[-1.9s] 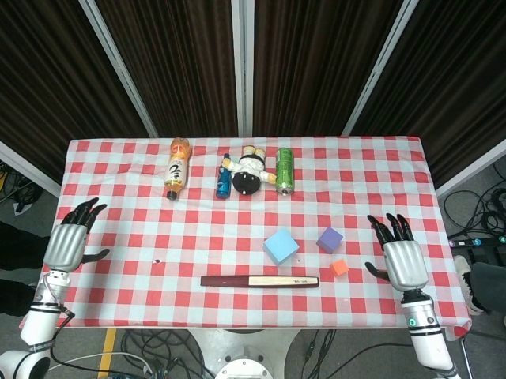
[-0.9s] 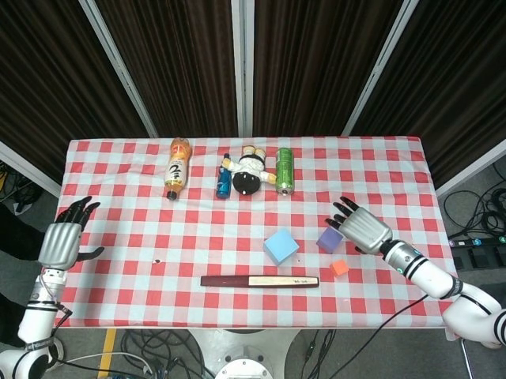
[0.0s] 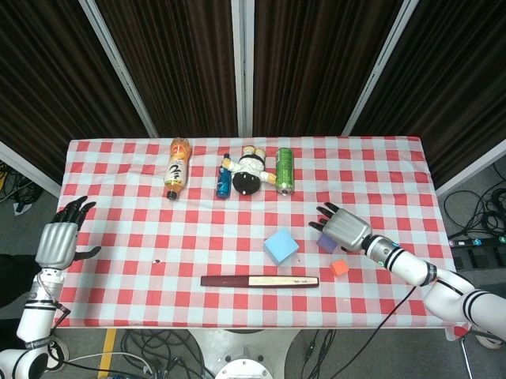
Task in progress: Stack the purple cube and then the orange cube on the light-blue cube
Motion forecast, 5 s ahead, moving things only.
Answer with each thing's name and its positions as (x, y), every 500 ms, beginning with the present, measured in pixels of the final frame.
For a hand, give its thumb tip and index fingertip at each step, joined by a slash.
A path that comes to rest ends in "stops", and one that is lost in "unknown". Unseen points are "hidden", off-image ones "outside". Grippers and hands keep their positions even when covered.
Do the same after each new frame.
purple cube: (330, 240) (329, 240) (328, 232) (311, 229) (296, 235) (289, 243) stops
right robot hand: (341, 248)/(309, 223) (337, 246)/(309, 225) (335, 238)/(310, 216) (320, 236)/(295, 210) (304, 242)/(278, 215) (296, 249)/(270, 224) (294, 247)/(266, 220) stops

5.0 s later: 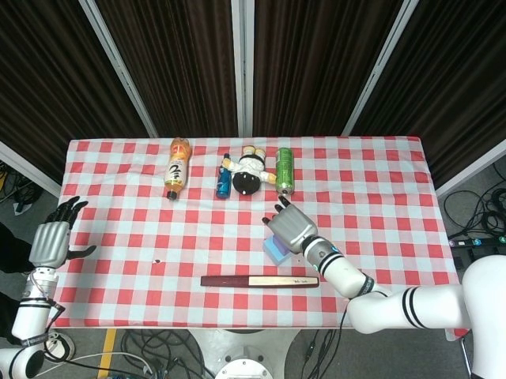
orange cube: hidden hidden (339, 268) (339, 268) (339, 268) (339, 267) (340, 260) (342, 252) hidden (293, 233) (290, 237)
right robot hand: (293, 249)/(263, 220) (313, 257)/(285, 223) (353, 268)/(330, 233) (358, 273)/(335, 244) (346, 278)/(320, 253) (342, 276)/(318, 252) (342, 269)/(319, 245) (333, 252)/(308, 227) (309, 239)/(279, 215) (297, 241)/(266, 218) (294, 244)/(263, 222)

